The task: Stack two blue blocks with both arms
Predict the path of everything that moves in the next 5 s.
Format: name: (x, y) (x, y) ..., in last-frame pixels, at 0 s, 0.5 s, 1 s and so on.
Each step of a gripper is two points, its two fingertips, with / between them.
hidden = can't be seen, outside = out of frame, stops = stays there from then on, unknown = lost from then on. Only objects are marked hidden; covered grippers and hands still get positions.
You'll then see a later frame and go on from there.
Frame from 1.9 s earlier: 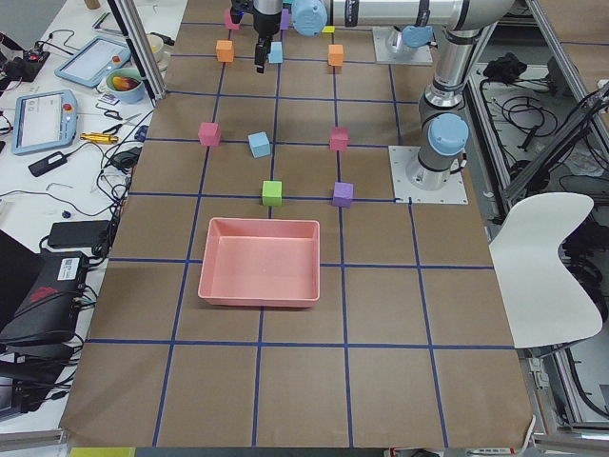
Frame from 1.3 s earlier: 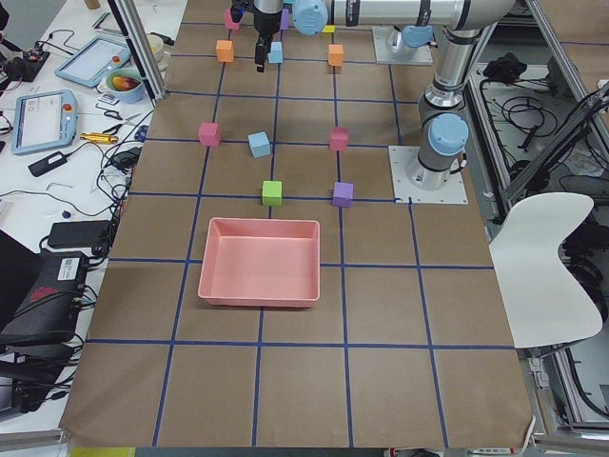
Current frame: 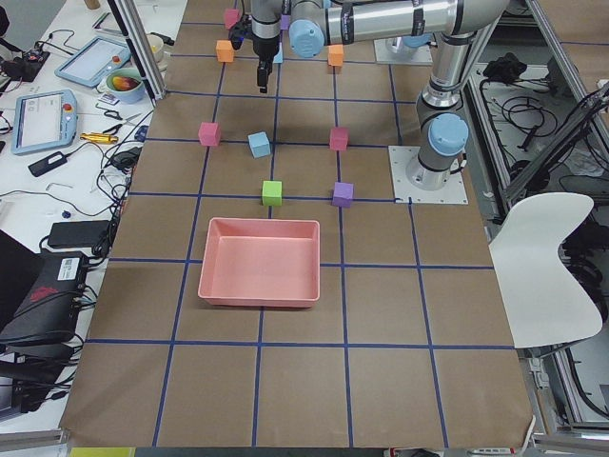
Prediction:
light blue block: (259, 145) (259, 145) (259, 145) (259, 145) (259, 145) (259, 145) (258, 144) (257, 143) (252, 140) (246, 134) (240, 125)
light blue block: (275, 52) hidden hidden hidden hidden (244, 51) (235, 67) (227, 81) (228, 86) (229, 89) hidden
robot's left gripper: (264, 94)/(268, 75) (256, 110)/(260, 90) (254, 119)/(256, 100) (254, 126)/(255, 107) (255, 138)/(254, 120) (260, 148)/(257, 131) (260, 152)/(258, 139) (258, 149)/(258, 139) (252, 146)/(253, 136) (248, 143)/(249, 133) (241, 135)/(242, 125)
robot's right gripper: (278, 34)/(279, 21) (281, 48)/(281, 35) (275, 55)/(276, 42) (275, 57)/(276, 47) (260, 48)/(261, 41) (241, 54)/(243, 48) (229, 71)/(232, 64) (227, 83)/(229, 76) (229, 90)/(231, 83) (229, 92)/(232, 81) (227, 77)/(231, 65)

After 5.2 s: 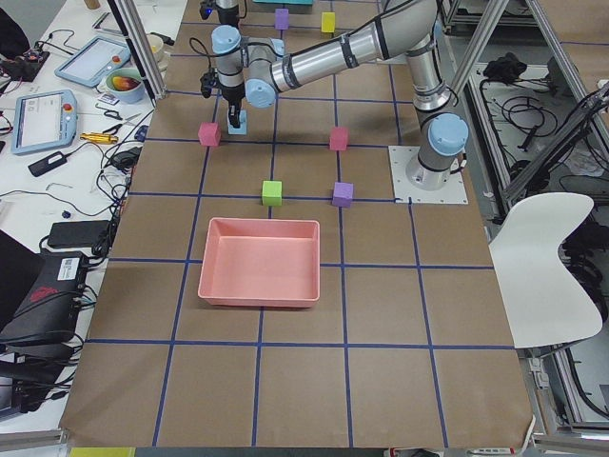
light blue block: (237, 122) (234, 99) (230, 77) (229, 71) (229, 72) stops
robot's left gripper: (237, 129)/(239, 119) (228, 106)/(228, 95) (225, 77)/(225, 67) (233, 76)/(233, 66) (230, 78)/(230, 69) (229, 79)/(229, 70) (228, 80)/(229, 71) (227, 81)/(228, 72) (226, 82)/(228, 68) (224, 76)/(225, 59) (229, 70)/(234, 51)
robot's right gripper: (230, 61)/(234, 48) (242, 16)/(247, 4) (260, 0)/outside outside outside outside outside stops

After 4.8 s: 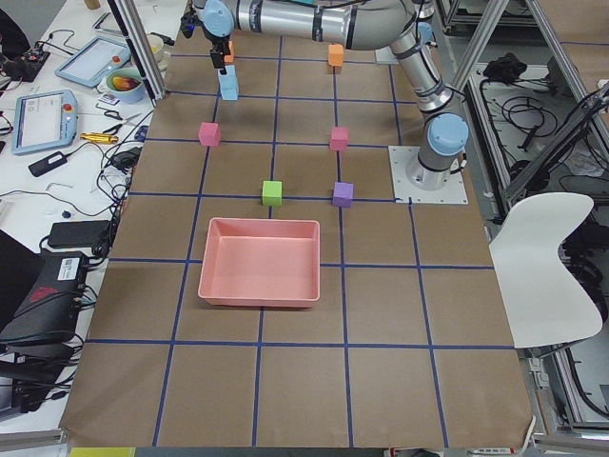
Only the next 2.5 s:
robot's left gripper: (224, 75)/(228, 57) (242, 64)/(247, 47) (259, 67)/(262, 52) (272, 78)/(275, 61) stops

